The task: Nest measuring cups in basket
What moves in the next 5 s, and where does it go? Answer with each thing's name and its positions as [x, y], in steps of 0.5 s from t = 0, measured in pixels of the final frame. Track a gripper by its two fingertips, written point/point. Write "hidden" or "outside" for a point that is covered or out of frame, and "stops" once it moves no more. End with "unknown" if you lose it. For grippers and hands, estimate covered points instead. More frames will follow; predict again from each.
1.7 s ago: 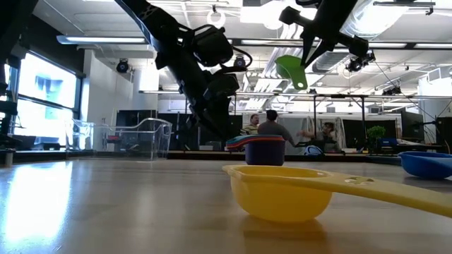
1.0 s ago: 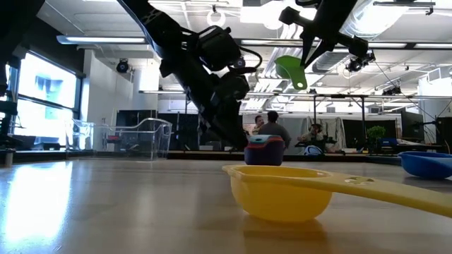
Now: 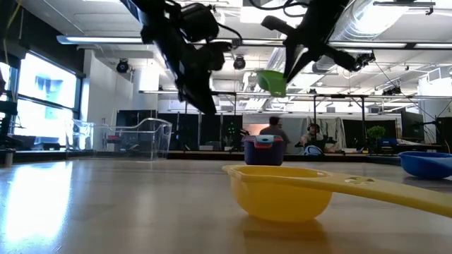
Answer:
green measuring cup: [273, 83] [265, 105] [262, 122] [262, 131] [263, 137] [264, 141] stops
robot's left gripper: [213, 116]/[214, 114] [201, 77]/[202, 74] [189, 75]/[188, 73] [187, 76]/[187, 74] [188, 76]/[187, 74] [187, 76]/[187, 74] [182, 81]/[182, 79] [178, 87]/[180, 85] stops
robot's right gripper: [286, 81]/[286, 81] [276, 103]/[276, 103] [273, 121]/[273, 121] [278, 126]/[278, 126] [275, 125]/[280, 127] [287, 114]/[293, 116] [329, 109]/[333, 110] [349, 105]/[347, 107] [382, 122]/[376, 124] [403, 139]/[395, 140] [397, 140]/[389, 141]

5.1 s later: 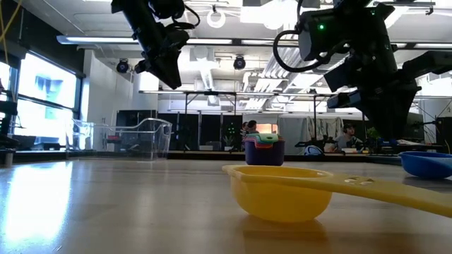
blue measuring cup: [430, 165] [430, 165] [430, 165] [430, 165] [394, 151] [299, 113] [268, 105] [262, 115] [265, 125] [266, 130] [267, 136]
robot's right gripper: [396, 140]/[388, 141] [401, 151]/[393, 152] [410, 151]/[402, 152] [411, 158]/[405, 159] [378, 147]/[378, 147] [293, 105]/[293, 105] [256, 88]/[256, 88] [256, 106]/[256, 106] [257, 121]/[257, 121] [258, 121]/[256, 121] [269, 121]/[266, 120]

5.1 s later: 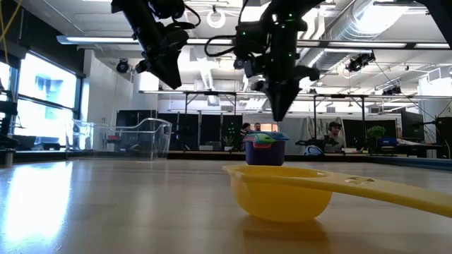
yellow measuring cup: [311, 193] [311, 193] [311, 193] [311, 193] [311, 193] [311, 193] [311, 193] [311, 193] [309, 190] [288, 164] [256, 124]
robot's left gripper: [176, 88]/[179, 87] [177, 88]/[179, 87] [177, 88]/[179, 87] [177, 88]/[178, 87] [168, 92]/[168, 91] [157, 92]/[157, 91] [146, 77]/[146, 73] [127, 61]/[125, 55] [115, 51]/[113, 44] [129, 57]/[126, 52] [148, 68]/[146, 67]
robot's right gripper: [278, 121]/[276, 121] [292, 125]/[292, 126] [289, 138]/[291, 139] [281, 135]/[284, 136] [267, 107]/[272, 111] [265, 74]/[276, 89] [291, 98]/[300, 117] [287, 154]/[296, 165] [287, 188]/[294, 192] [277, 179]/[278, 179] [228, 111]/[229, 111]

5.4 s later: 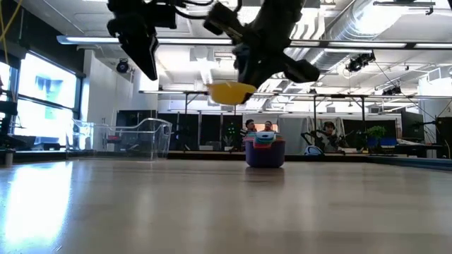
yellow measuring cup: [231, 92] [243, 98] [256, 103] [264, 111] [267, 123] [269, 135] [268, 135] [263, 134] stops
robot's left gripper: [156, 80]/[154, 80] [158, 86]/[157, 86] [160, 87]/[159, 88] [163, 88]/[163, 88] [163, 88]/[162, 88] [163, 88]/[162, 88] [163, 88]/[163, 88] stops
robot's right gripper: [239, 102]/[239, 102] [274, 95]/[274, 95] [276, 101]/[276, 101] [275, 116]/[275, 116] [275, 126]/[276, 126] [274, 126]/[279, 126] [284, 126]/[291, 126] [278, 138]/[285, 138] [294, 118]/[300, 118] [260, 63]/[262, 64] [291, 39]/[292, 41]

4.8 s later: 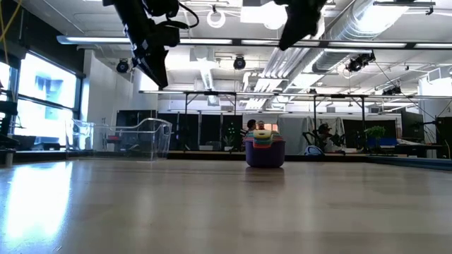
robot's left gripper: [164, 87]/[166, 86] [164, 88]/[166, 86] [163, 88]/[167, 86] [165, 87]/[170, 84] [179, 79]/[184, 75] [213, 52]/[217, 47] [222, 41]/[225, 36] [234, 52]/[237, 46] [261, 68]/[264, 60] [273, 88]/[276, 80] [251, 119]/[259, 108]
robot's right gripper: [279, 50]/[280, 51] [308, 43]/[309, 46] [337, 60]/[337, 62] [345, 82]/[345, 85] stops

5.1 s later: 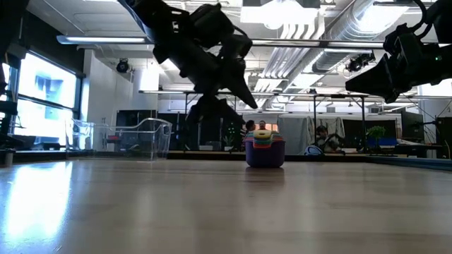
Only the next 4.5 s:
green measuring cup: [264, 141] [264, 141] [264, 141] [264, 141] [266, 140] [268, 139] [270, 139] [274, 137] [273, 125] [262, 118]
blue measuring cup: [264, 138] [264, 138] [264, 138] [264, 137] [266, 136] [268, 135] [271, 135] [275, 133] [273, 122] [263, 114]
yellow measuring cup: [263, 134] [263, 134] [263, 134] [264, 134] [266, 132] [268, 131] [271, 131] [275, 129] [273, 118] [263, 111]
purple measuring cup: [265, 153] [265, 153] [265, 153] [265, 153] [266, 153] [267, 153] [268, 152] [270, 149] [270, 138] [258, 130]
red measuring cup: [264, 147] [264, 147] [264, 147] [264, 147] [266, 147] [267, 146] [269, 146] [272, 144] [271, 132] [260, 125]
teal measuring cup: [264, 144] [264, 144] [264, 144] [264, 144] [266, 143] [267, 142] [269, 142] [273, 140] [272, 129] [261, 121]
robot's left gripper: [245, 123]/[255, 109] [242, 129]/[254, 106] [241, 134]/[254, 109] [248, 140]/[261, 116] [257, 147]/[271, 122] [265, 144]/[275, 124] [267, 140]/[272, 130] [267, 137]/[271, 129] [268, 120]/[270, 114] [259, 109]/[260, 103]

